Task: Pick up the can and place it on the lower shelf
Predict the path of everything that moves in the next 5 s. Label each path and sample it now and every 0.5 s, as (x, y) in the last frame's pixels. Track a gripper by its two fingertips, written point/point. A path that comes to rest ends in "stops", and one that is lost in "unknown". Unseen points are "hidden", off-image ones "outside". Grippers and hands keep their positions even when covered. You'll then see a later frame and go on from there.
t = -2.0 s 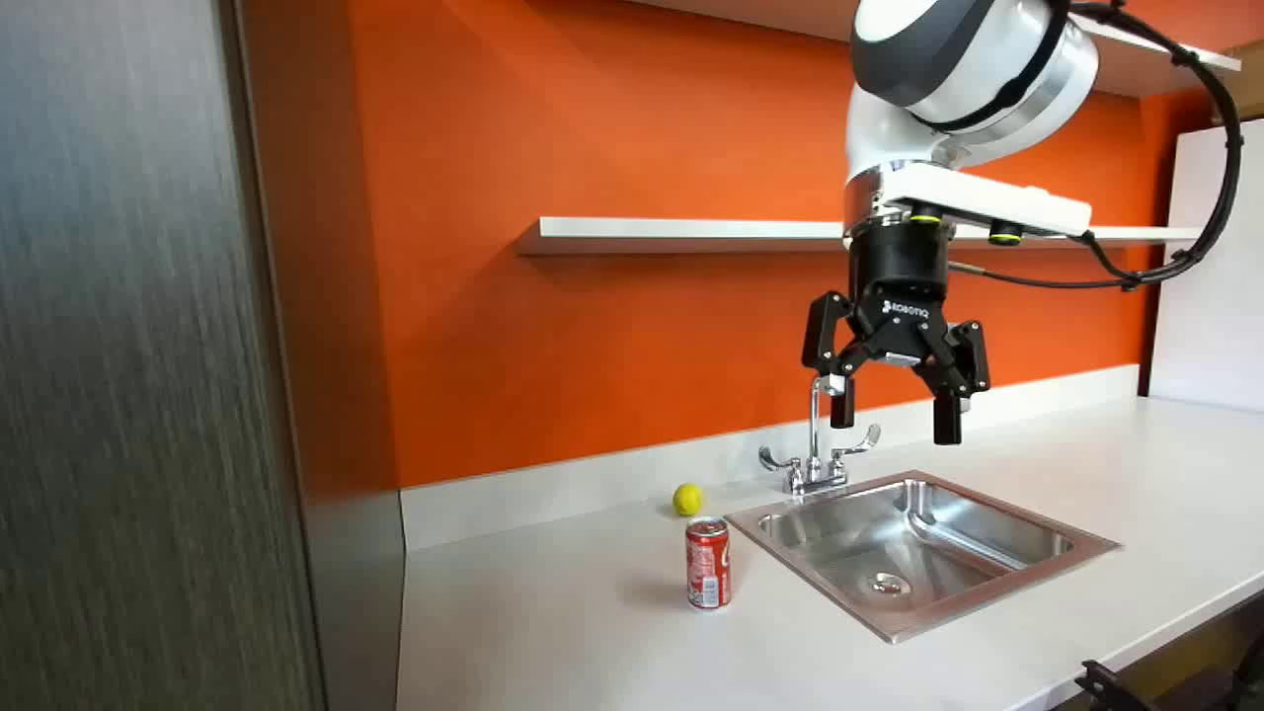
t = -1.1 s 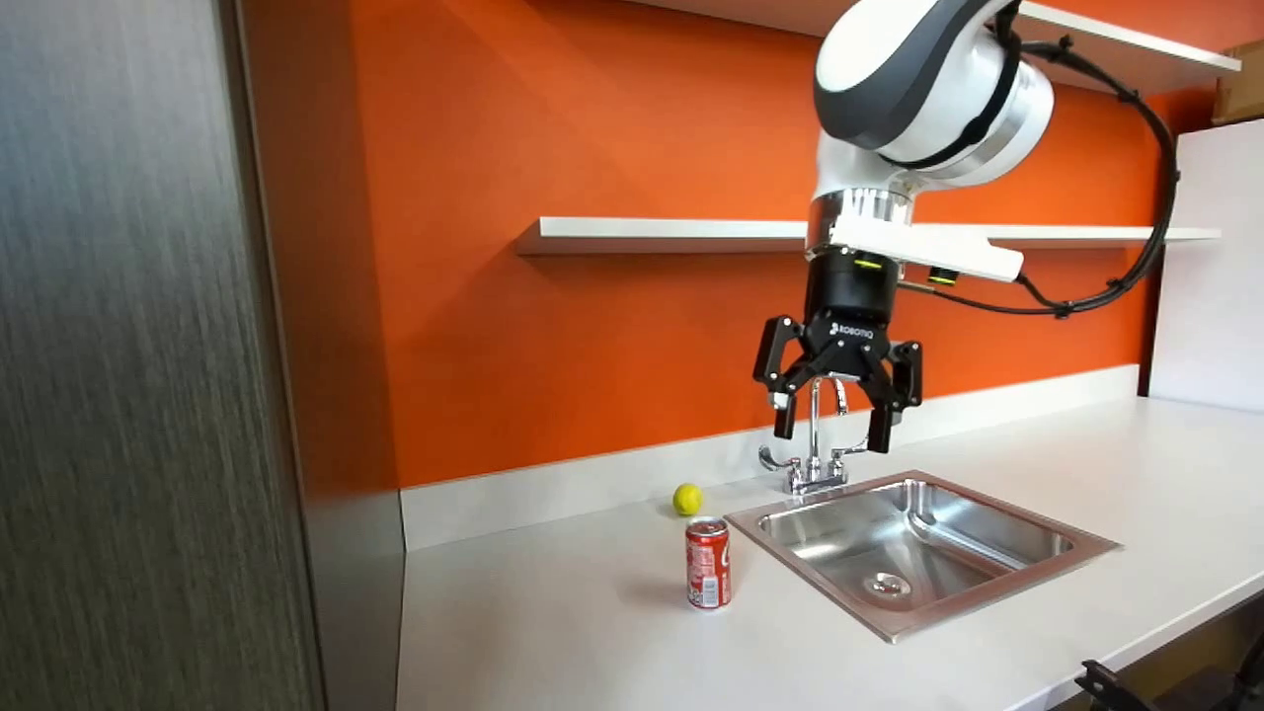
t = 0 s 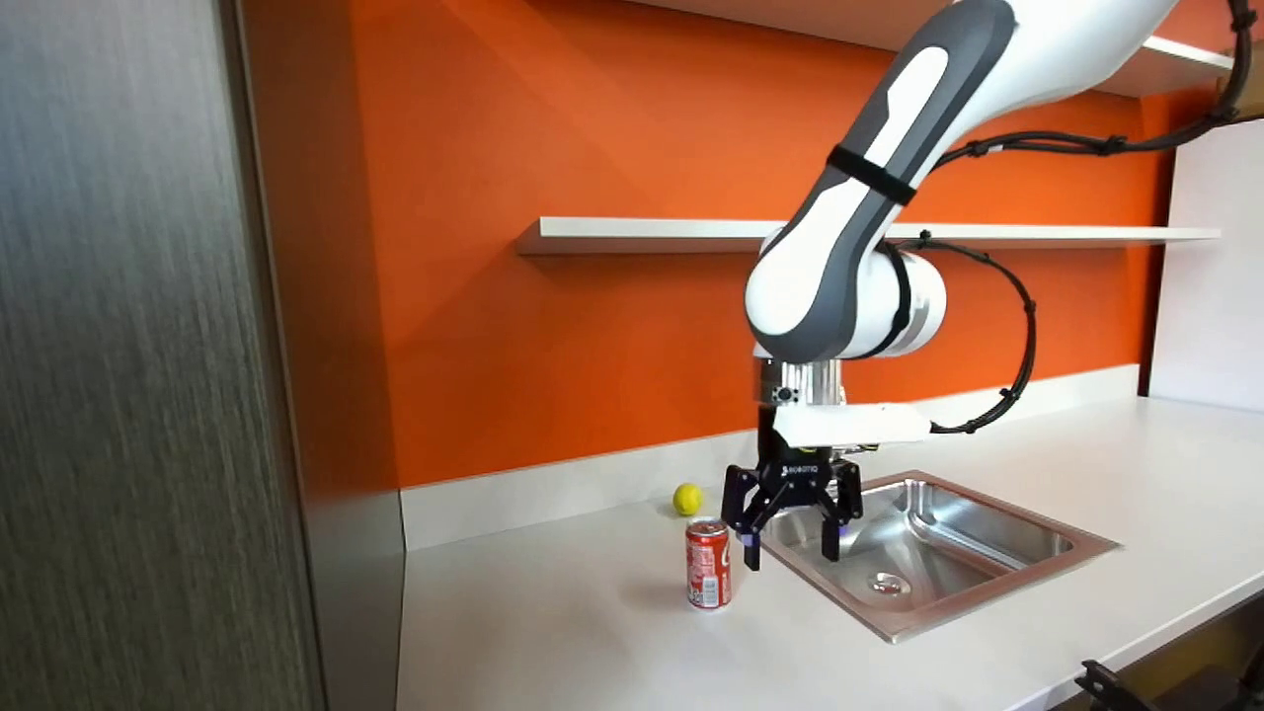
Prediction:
red soda can: (707, 563) (707, 563) (707, 563) (707, 563) (707, 563) (707, 563) (707, 563) (706, 563) (704, 562) (712, 541) (724, 456)
gripper: (826, 555)/(756, 565) (812, 591)/(750, 615) (776, 590)/(716, 611) (757, 576)/(697, 593) (742, 571)/(680, 581) (733, 562)/(672, 566) (737, 557)/(678, 560) (724, 563)/(681, 565) (721, 563)/(681, 565) (729, 542)/(688, 543) (770, 508)/(724, 510)

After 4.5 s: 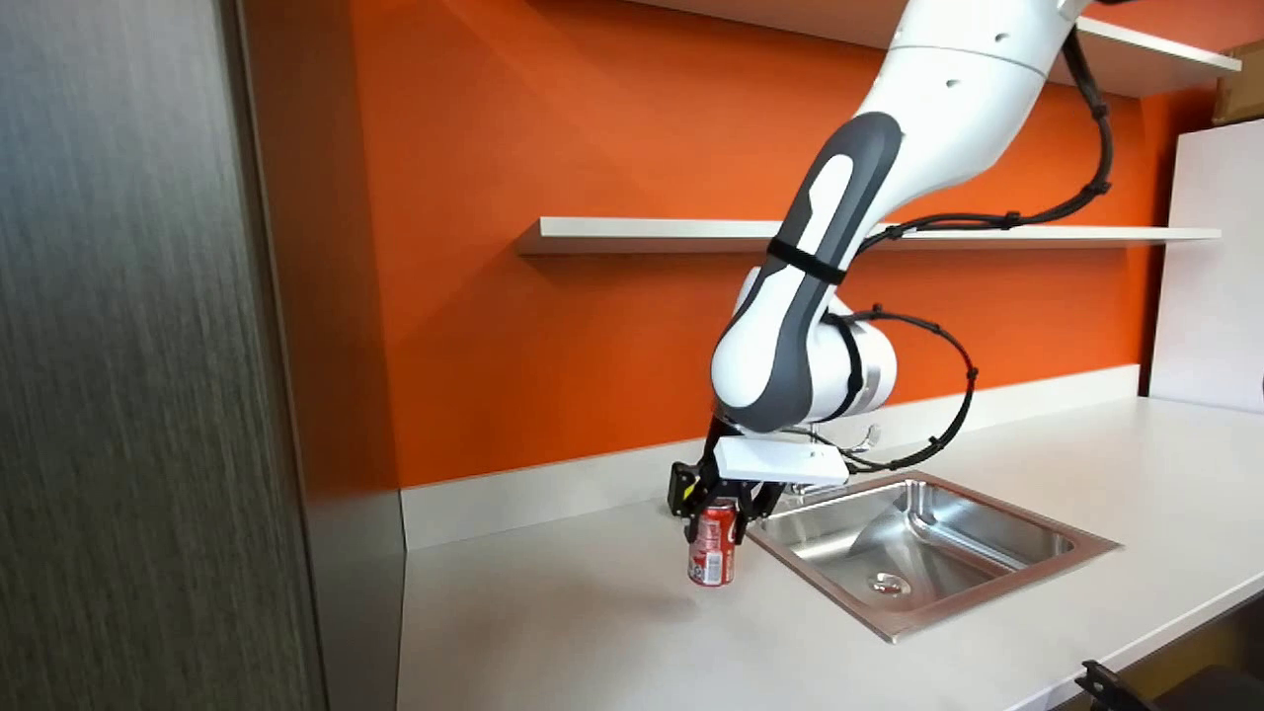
red soda can: (713, 539) (724, 450) (736, 360) (742, 261) (736, 140) (725, 93) (704, 117) (687, 151) (676, 165) (670, 177) (664, 185)
gripper: (731, 540)/(689, 541) (771, 503)/(725, 506) (778, 403)/(729, 401) (763, 273)/(713, 259) (759, 145)/(712, 123) (748, 96)/(704, 76) (721, 131)/(679, 117) (704, 161)/(665, 151) (693, 172)/(655, 163) (691, 187)/(653, 180) (684, 191)/(647, 185)

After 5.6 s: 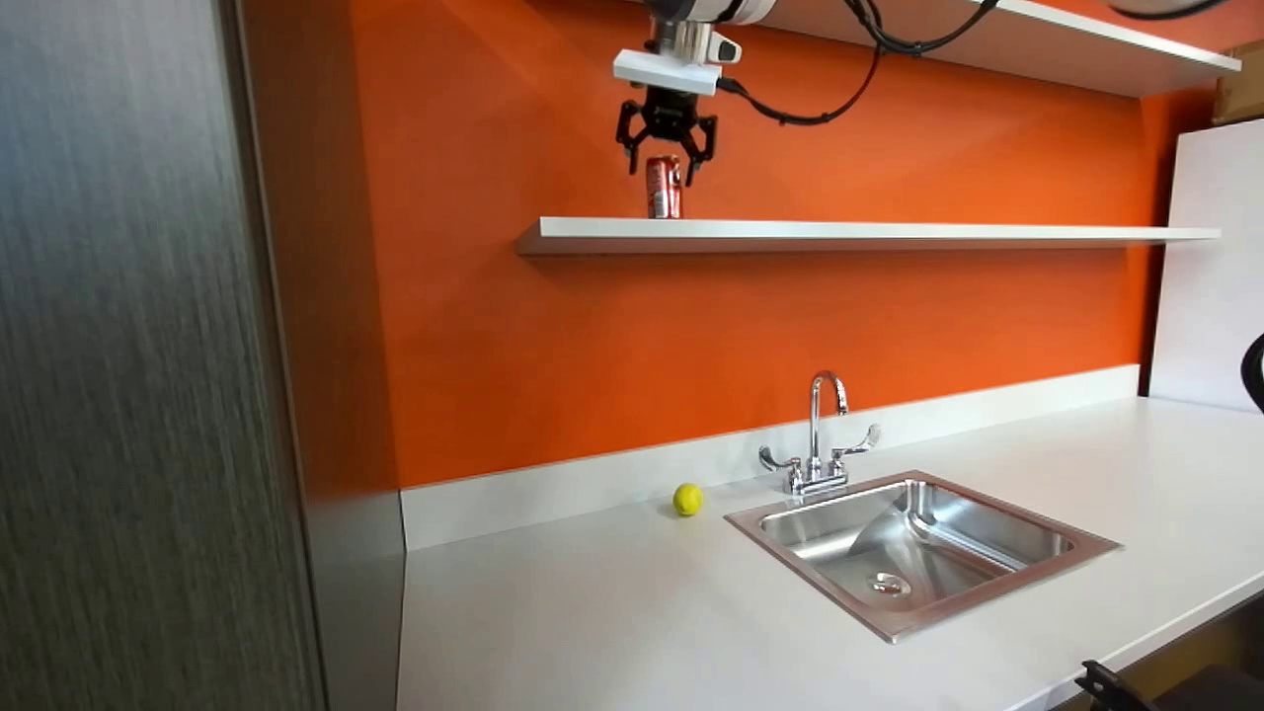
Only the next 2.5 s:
gripper: (687, 186)/(635, 176) (688, 174)/(635, 163) (712, 175)/(656, 169) (731, 182)/(670, 180) (772, 182)/(713, 186) (811, 208)/(752, 213)

